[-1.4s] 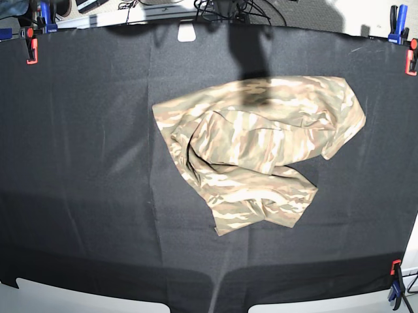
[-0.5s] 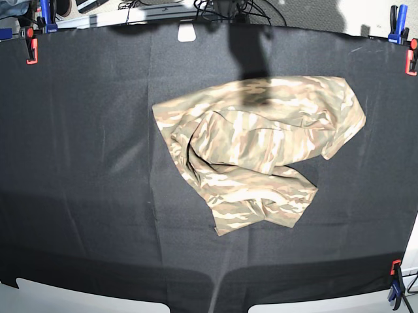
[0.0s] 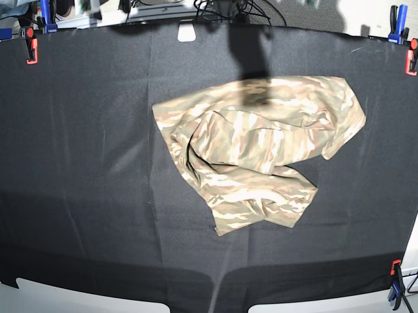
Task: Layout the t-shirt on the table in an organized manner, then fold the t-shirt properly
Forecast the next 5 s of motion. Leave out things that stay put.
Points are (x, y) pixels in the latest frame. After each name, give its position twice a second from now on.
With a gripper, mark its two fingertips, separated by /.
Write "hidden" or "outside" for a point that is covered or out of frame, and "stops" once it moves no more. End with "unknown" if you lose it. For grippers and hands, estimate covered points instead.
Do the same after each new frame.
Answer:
camouflage t-shirt: (257, 145) (257, 145) (257, 145) (257, 145) (257, 145) (257, 145) (257, 145) (257, 145) (252, 146) (219, 151) (141, 151)
robot's left gripper: (288, 1)/outside (287, 22)/(267, 16) (288, 33)/(266, 26) (286, 83)/(265, 75) (292, 160)/(269, 151) (295, 182)/(272, 173) (304, 177)/(280, 168) (304, 176)/(280, 167) (304, 176)/(280, 167) (304, 173)/(281, 164) (304, 171)/(281, 162)
robot's right gripper: (135, 13)/(112, 19) (141, 23)/(117, 32) (143, 19)/(119, 27) (149, 103)/(119, 115) (154, 174)/(125, 185) (194, 158)/(169, 171) (204, 154)/(180, 164) (190, 150)/(168, 158) (166, 157)/(165, 158) (59, 178)/(58, 178) outside

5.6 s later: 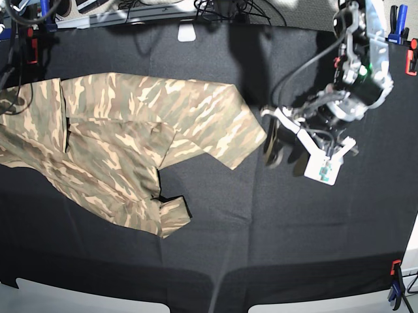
camouflage t-shirt: (116, 142) (117, 142) (117, 142) (120, 140) (120, 140) (120, 140) (120, 140) (112, 138) (113, 134) (122, 130) (131, 126)
robot's left gripper: (291, 170)/(268, 161) (264, 182)/(246, 173) (227, 157)/(212, 145) (235, 172)/(219, 160) (238, 163)/(223, 153) (211, 161)/(197, 151) (208, 145)/(207, 145) (188, 101)/(187, 101) (216, 52)/(216, 52) (275, 62)/(275, 61) (300, 36)/(300, 35)
robot's right gripper: outside outside outside (15, 122)/(2, 121) (4, 127)/outside stops

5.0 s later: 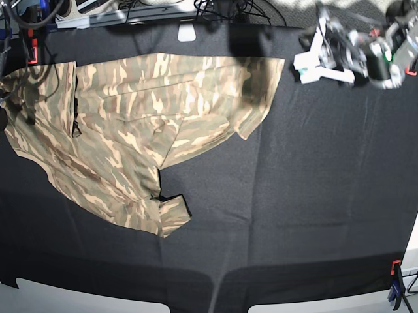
camouflage t-shirt: (131, 126) (131, 126) (131, 126) (131, 126) (131, 126) (131, 126) (131, 126) (140, 133) (179, 150) (194, 158) (202, 162)
robot's left gripper: (300, 36)/(300, 35) (334, 170)/(334, 170) (227, 172)/(217, 163) (206, 157)/(198, 150) (207, 153)/(197, 145) (191, 143)/(181, 136) (189, 146)/(189, 145) (249, 176)/(249, 176) (365, 201)/(365, 201) (370, 196)/(369, 196) (382, 194)/(365, 194)
robot's right gripper: (4, 127)/outside (4, 127)/outside (3, 126)/outside (4, 127)/outside (4, 127)/outside (4, 127)/outside (4, 127)/outside (4, 127)/outside (4, 127)/outside (8, 143)/outside (60, 158)/(46, 157)

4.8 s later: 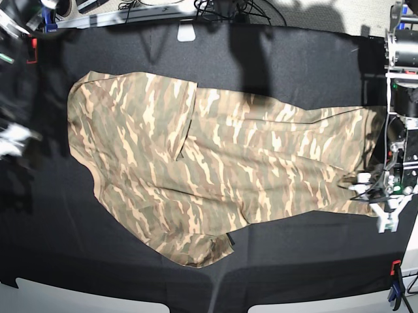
camouflage t-shirt: (202, 162) (202, 162) (202, 162) (199, 162) (166, 156) stops
robot's left gripper: (384, 195)/(367, 195) (366, 194)/(348, 194) (361, 194)/(343, 194) (361, 194)/(343, 194) (349, 176)/(332, 176) (316, 192)/(301, 188) (330, 179)/(315, 173) (314, 164)/(300, 156) (289, 160)/(275, 143) (309, 120)/(293, 104) (310, 121)/(295, 105)
robot's right gripper: (39, 165)/(25, 165) (77, 137)/(66, 135) (86, 141)/(76, 138) (68, 146)/(68, 146) (25, 150)/(24, 150) (37, 159)/(26, 155) (40, 161)/(32, 157) (43, 158)/(36, 154) (49, 121)/(37, 123) (85, 88)/(70, 95) (138, 73)/(127, 89)

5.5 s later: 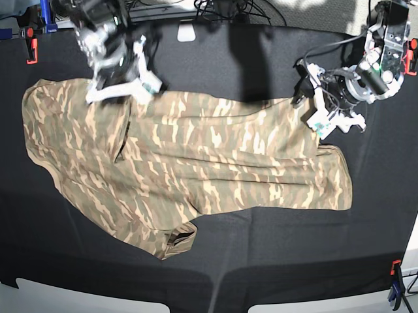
camouflage t-shirt: (167, 156) (167, 156) (167, 156) (167, 156) (167, 156) (167, 156) (167, 156) (166, 150) (173, 130) (181, 117) (181, 128)
robot's left gripper: (310, 121)/(294, 105) (310, 121)/(294, 105) (314, 124)/(297, 109) (316, 143)/(299, 128) (317, 168)/(300, 158) (310, 153)/(297, 150) (297, 145)/(296, 145) (287, 107)/(286, 106) (298, 44)/(297, 44) (317, 18)/(317, 18) (333, 60)/(333, 59)
robot's right gripper: (127, 86)/(116, 99) (109, 96)/(101, 105) (112, 102)/(105, 109) (110, 104)/(109, 105) (108, 103)/(108, 104) (108, 103)/(108, 103) (103, 98)/(103, 98) (92, 38)/(92, 39) (61, 0)/(61, 0) (61, 7)/(61, 8) (46, 49)/(46, 50)

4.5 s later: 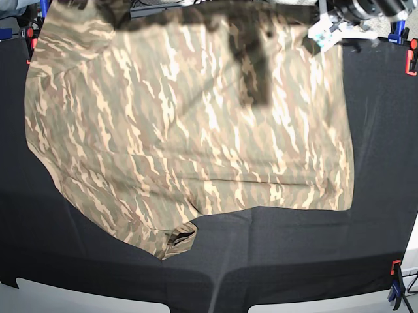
camouflage t-shirt: (181, 117) (181, 128) (181, 139) (182, 149) (184, 153) stops
robot's left gripper: (317, 18)/(317, 18) (333, 60)/(333, 59) (323, 117)/(322, 116) (322, 146)/(321, 146) (337, 151)/(337, 151) (337, 143)/(337, 142) (364, 144)/(346, 136) (323, 83)/(305, 68) (330, 76)/(314, 62) (322, 88)/(309, 76) (321, 82)/(321, 82)
robot's right gripper: (61, 7)/(61, 8) (46, 49)/(46, 50) (46, 125)/(46, 125) (59, 156)/(58, 156) (62, 195)/(61, 195) (63, 189)/(62, 189) (53, 185)/(34, 193) (65, 181)/(46, 192) (89, 138)/(71, 154) (94, 102)/(79, 120) (65, 86)/(53, 104)

